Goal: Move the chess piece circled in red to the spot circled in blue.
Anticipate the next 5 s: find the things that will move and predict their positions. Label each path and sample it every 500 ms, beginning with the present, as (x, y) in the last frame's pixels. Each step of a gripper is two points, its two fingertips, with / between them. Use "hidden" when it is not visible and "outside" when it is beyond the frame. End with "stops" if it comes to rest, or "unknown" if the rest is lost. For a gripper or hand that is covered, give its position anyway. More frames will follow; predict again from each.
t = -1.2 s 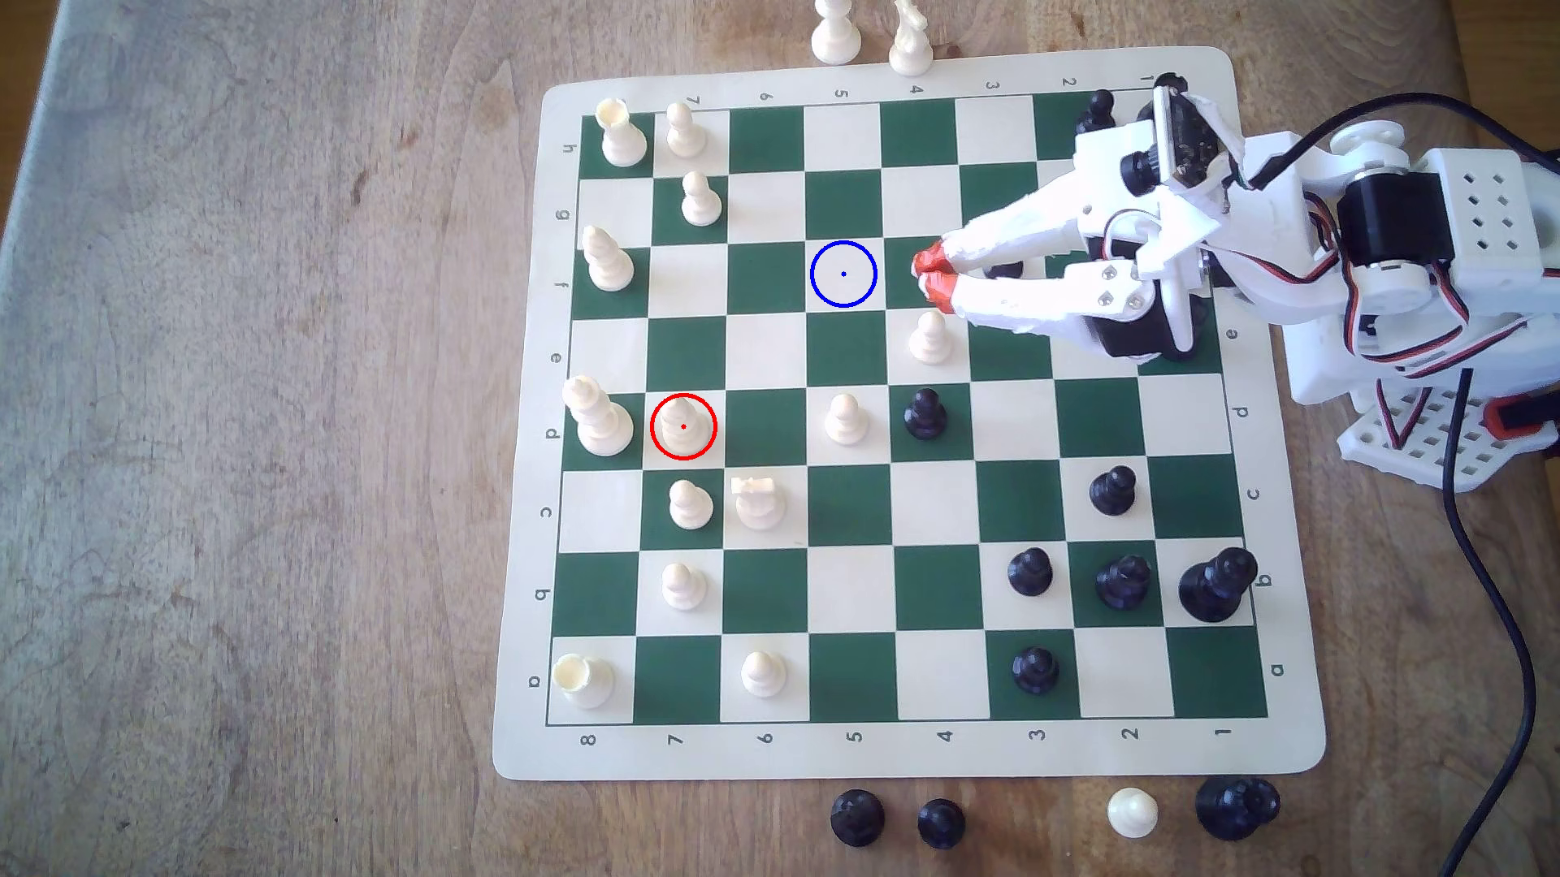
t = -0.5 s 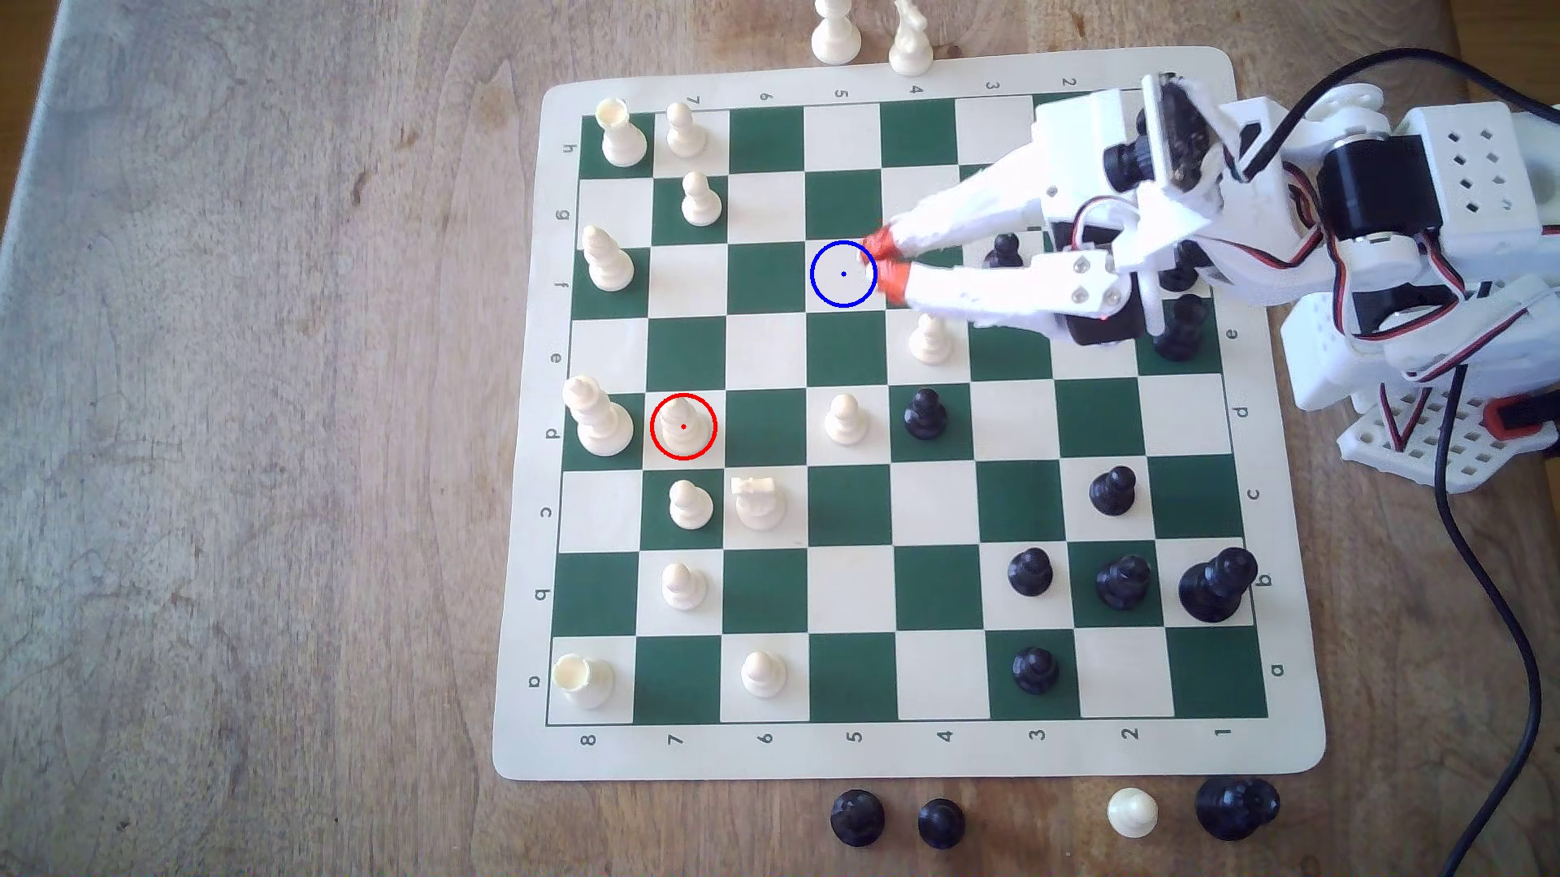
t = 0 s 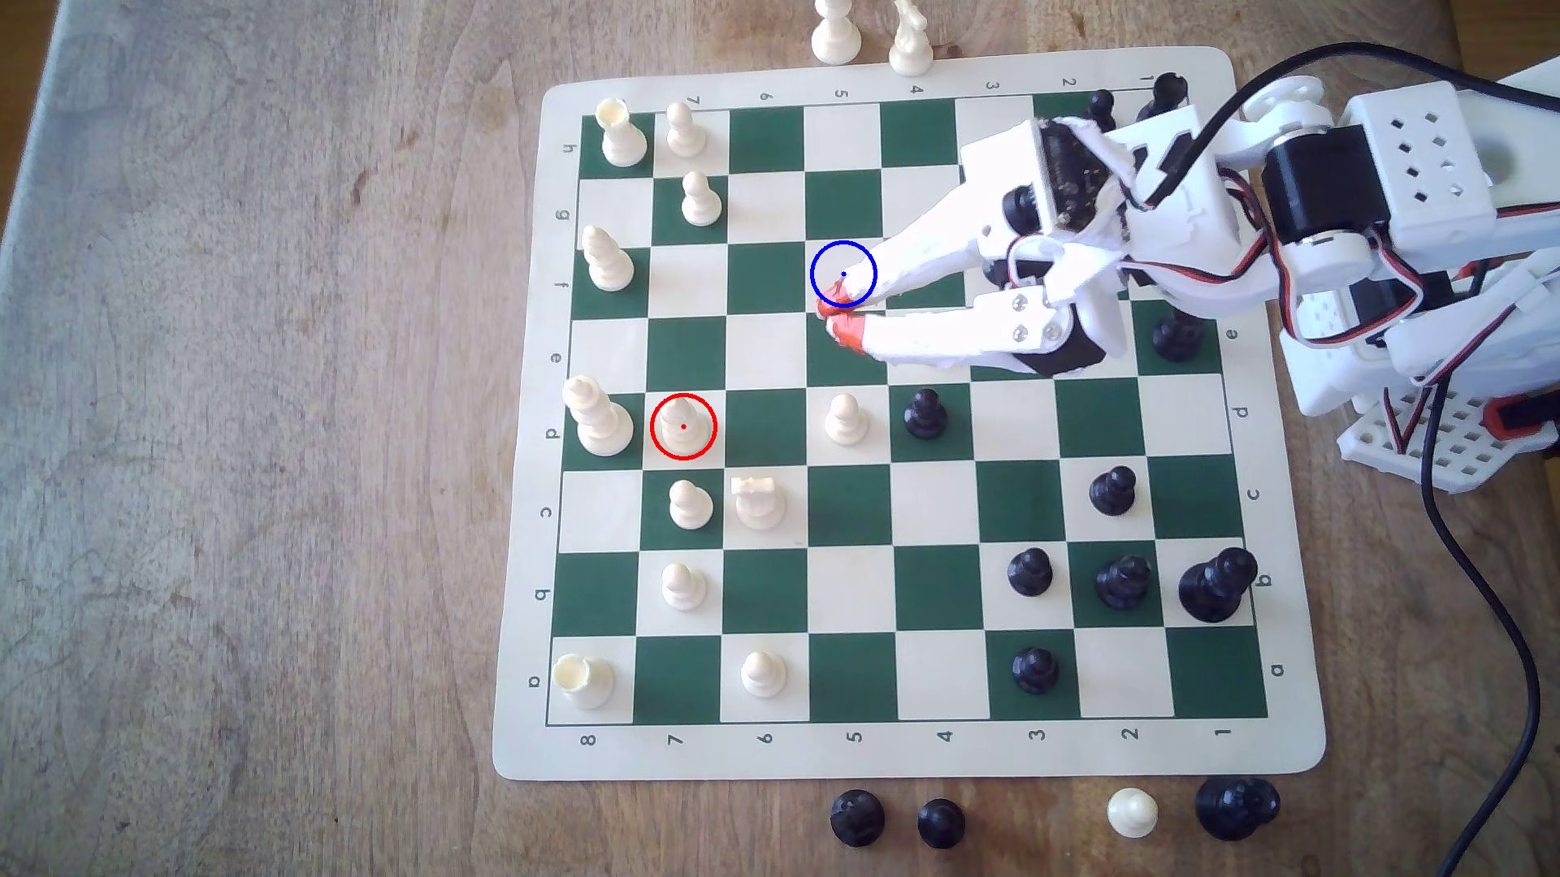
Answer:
white chess piece: (682, 426) (682, 426) (682, 426) (682, 426) (682, 426) (682, 426) (682, 426) (682, 426) (682, 426) (692, 387) (721, 326)
gripper: (829, 363)/(828, 362) (785, 428)/(781, 414) (698, 392)/(700, 362) (685, 435)/(687, 390) (681, 424)/(684, 386) (676, 434)/(679, 396) (660, 435)/(664, 402) (665, 445)/(668, 415) (667, 444)/(669, 426) (656, 434)/(658, 416) (707, 329)/(711, 311)

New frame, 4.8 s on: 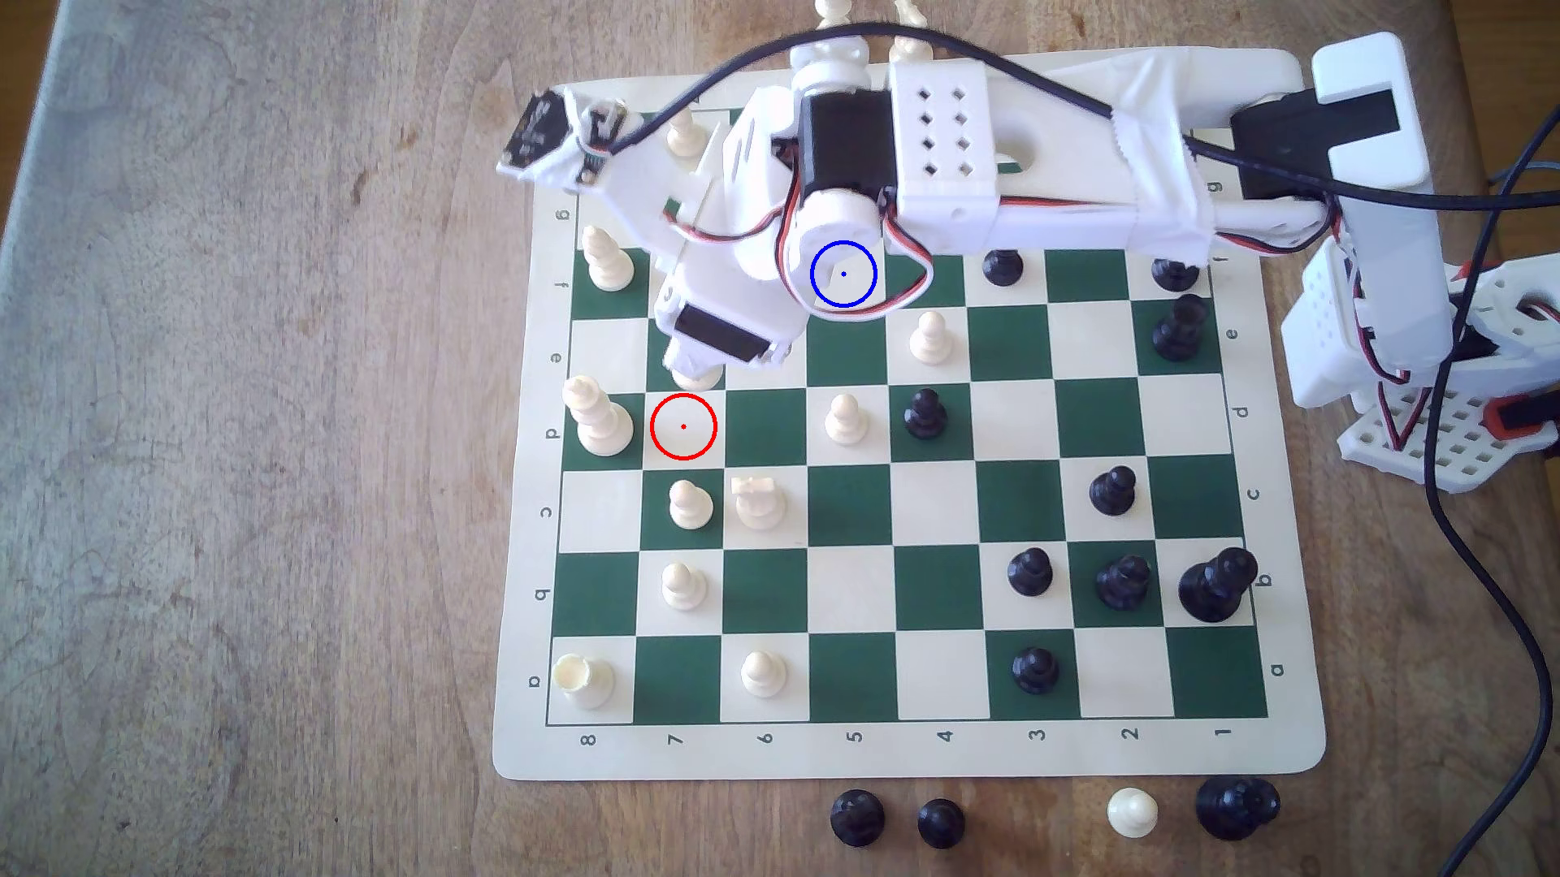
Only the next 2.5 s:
white chess piece: (697, 363) (772, 288) (831, 261) (836, 263) stops
gripper: (680, 382)/(682, 363) (744, 292)/(748, 273) (808, 260)/(812, 243) (810, 264)/(814, 248) (816, 265)/(820, 250) (821, 275)/(830, 243)

